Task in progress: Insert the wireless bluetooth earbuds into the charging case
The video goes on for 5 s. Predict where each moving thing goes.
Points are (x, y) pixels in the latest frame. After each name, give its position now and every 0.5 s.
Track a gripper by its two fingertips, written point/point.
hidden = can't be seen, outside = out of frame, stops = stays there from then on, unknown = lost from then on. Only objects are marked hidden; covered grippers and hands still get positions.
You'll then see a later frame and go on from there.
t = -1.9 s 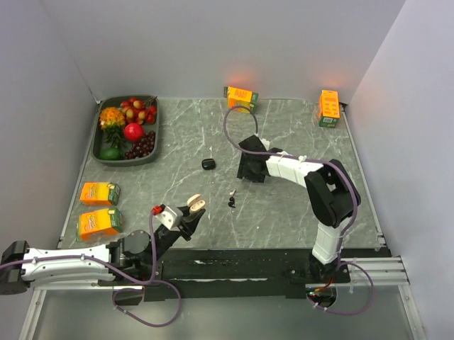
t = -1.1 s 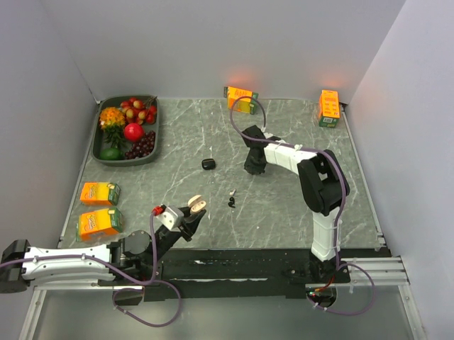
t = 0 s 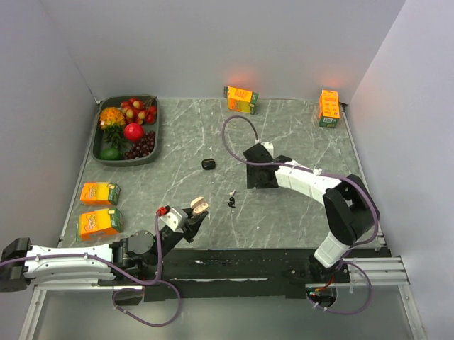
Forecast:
beige charging case: (199, 205) (200, 206) (200, 206) (201, 207) (201, 207) (201, 207) (203, 205) (206, 203) (205, 196) stops
beige earbud: hidden (258, 183) (258, 183) (258, 184) (258, 184) (256, 184) (252, 173) (243, 163) (224, 177) (212, 185) (208, 188)
robot's left gripper: (202, 207)/(207, 211) (203, 207)/(208, 211) (204, 208)/(208, 212) (204, 208)/(208, 213) (204, 209)/(209, 213) (204, 209)/(209, 213) (204, 209)/(209, 213) (210, 202)/(214, 206) (209, 195)/(213, 199) stops
robot's right gripper: (254, 185)/(269, 185) (254, 178)/(266, 177) (253, 181)/(262, 179) (255, 181)/(259, 180) (252, 181)/(261, 179) (254, 181)/(256, 180) (257, 176)/(257, 176) (243, 163)/(244, 163) (227, 177)/(227, 176) (208, 188)/(209, 187) (208, 189)/(209, 188)

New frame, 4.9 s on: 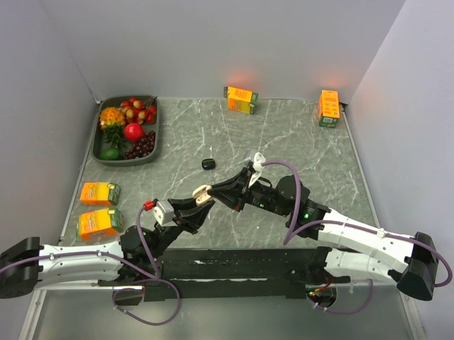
beige charging case: (203, 194) (203, 194) (203, 194) (204, 195) (204, 194) (201, 193) (193, 188) (188, 188) stops
beige earbud: (209, 188) (208, 188) (207, 188) (209, 191) (211, 194) (216, 194) (226, 207) (226, 208) (226, 208) (226, 208) hidden
robot's left gripper: (210, 195)/(214, 200) (211, 195)/(215, 200) (211, 195)/(215, 200) (210, 195)/(214, 200) (210, 195)/(214, 200) (209, 194)/(213, 198) (200, 189)/(204, 192) (195, 189)/(200, 193) stops
robot's right gripper: (208, 189)/(209, 188) (207, 187)/(208, 186) (207, 190)/(207, 189) (210, 192)/(210, 191) (209, 196)/(213, 190) (213, 195)/(218, 187) (235, 181)/(242, 179) (220, 199)/(227, 197) (221, 207)/(229, 204) stops

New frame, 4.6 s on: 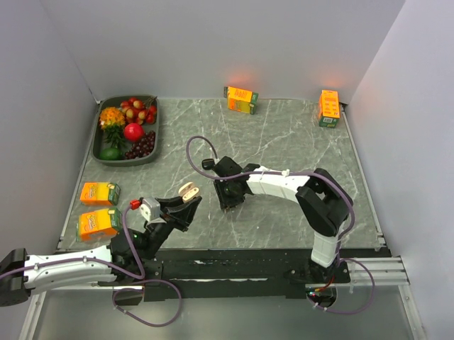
beige charging case: (189, 191) (189, 191) (190, 192) (191, 192) (196, 190) (200, 190) (203, 192) stops
beige earbud: (226, 208) hidden hidden hidden (223, 176) (219, 178) (211, 182) (212, 182) (213, 182) (214, 184) (214, 185)
robot's left gripper: (196, 193)/(200, 196) (196, 193)/(200, 196) (196, 193)/(200, 196) (197, 193)/(202, 197) (202, 190)/(206, 194) (207, 190)/(211, 194) (209, 192)/(213, 197) stops
robot's right gripper: (223, 208)/(230, 206) (224, 206)/(229, 205) (226, 205)/(228, 204) (230, 175)/(232, 174) (232, 168)/(234, 167) (216, 179)/(217, 177) (209, 182)/(211, 180) (211, 182)/(213, 179) (212, 183)/(213, 181) stops

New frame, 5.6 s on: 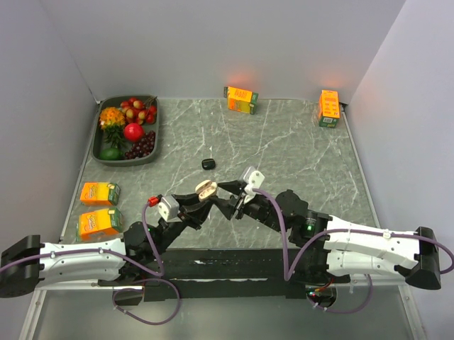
robot's right gripper: (209, 196)/(217, 184) (220, 176)/(233, 162) (214, 180)/(228, 168) (219, 179)/(234, 168) (218, 182)/(232, 171) (218, 181)/(233, 170) (219, 178)/(234, 168) (214, 184)/(228, 173) (214, 184)/(228, 173) (216, 175)/(231, 165) (213, 178)/(227, 167)

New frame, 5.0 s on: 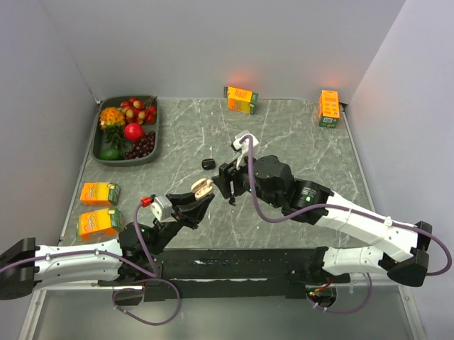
robot's right gripper: (213, 178)/(227, 167) (213, 178)/(227, 167) (220, 168)/(232, 159) (210, 196)/(222, 181) (206, 195)/(219, 181) (202, 200)/(214, 186) (202, 203)/(215, 188) (203, 204)/(216, 188) (202, 205)/(216, 189) (203, 201)/(218, 185) (225, 175)/(243, 166)

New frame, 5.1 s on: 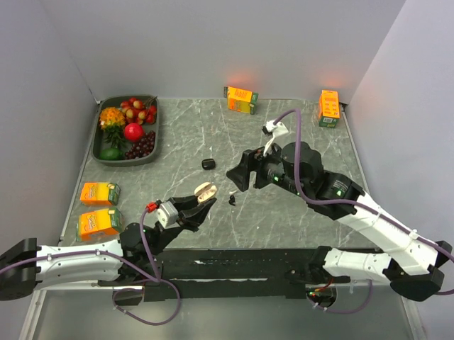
robot's right gripper: (227, 173)/(246, 164) (222, 182)/(241, 173) (218, 190)/(236, 179) (214, 193)/(232, 180) (221, 187)/(240, 174) (217, 187)/(237, 174) (217, 186)/(236, 174) (210, 192)/(228, 177) (220, 181)/(240, 168) (221, 189)/(237, 173) (217, 198)/(227, 184)

